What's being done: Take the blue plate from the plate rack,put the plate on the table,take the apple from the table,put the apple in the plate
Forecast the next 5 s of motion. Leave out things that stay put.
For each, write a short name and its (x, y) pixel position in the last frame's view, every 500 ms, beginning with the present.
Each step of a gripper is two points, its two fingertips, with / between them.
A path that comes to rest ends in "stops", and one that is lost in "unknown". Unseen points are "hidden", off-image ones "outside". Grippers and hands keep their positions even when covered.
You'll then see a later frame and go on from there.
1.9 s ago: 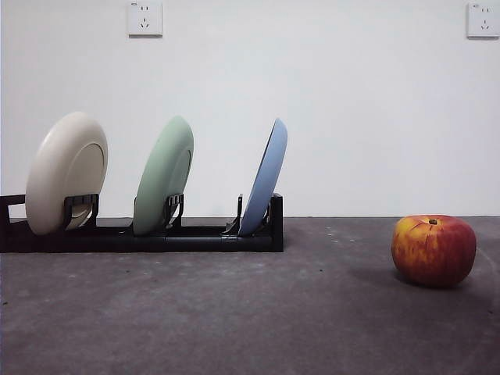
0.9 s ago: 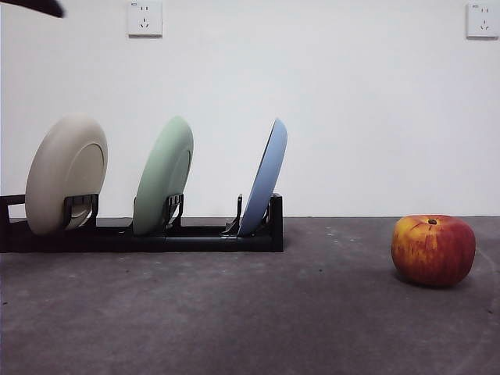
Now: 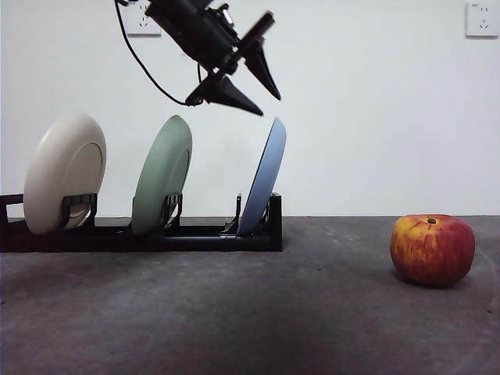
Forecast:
blue plate: (263, 177) (262, 177) (262, 151) (261, 70) (251, 24) (221, 19) (149, 121) (183, 216) (205, 266) (206, 291) (206, 291)
left gripper: (262, 115)/(280, 99) (269, 142)/(288, 136) (275, 111)/(284, 110) outside outside outside (172, 125)/(175, 134) (216, 213)/(218, 222) (242, 265)/(252, 278) (223, 231)/(267, 268) outside
right gripper: outside outside outside outside outside outside outside outside outside (425, 132)/(494, 158) (382, 208)/(474, 228)

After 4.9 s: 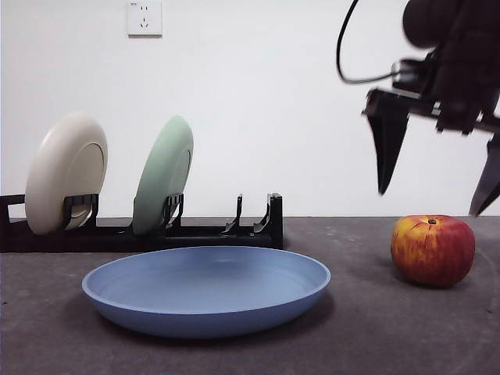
red and yellow apple: (433, 250) (433, 250) (426, 245) (350, 164) (258, 199) (222, 239) (221, 249) (222, 253) stops
right gripper: (381, 195)/(473, 216) (386, 260)/(479, 272) (382, 263)/(464, 272) (306, 179)/(377, 197) (211, 217)/(288, 231) (174, 262)/(254, 271) (168, 263)/(259, 272) (188, 160)/(281, 179) outside outside outside

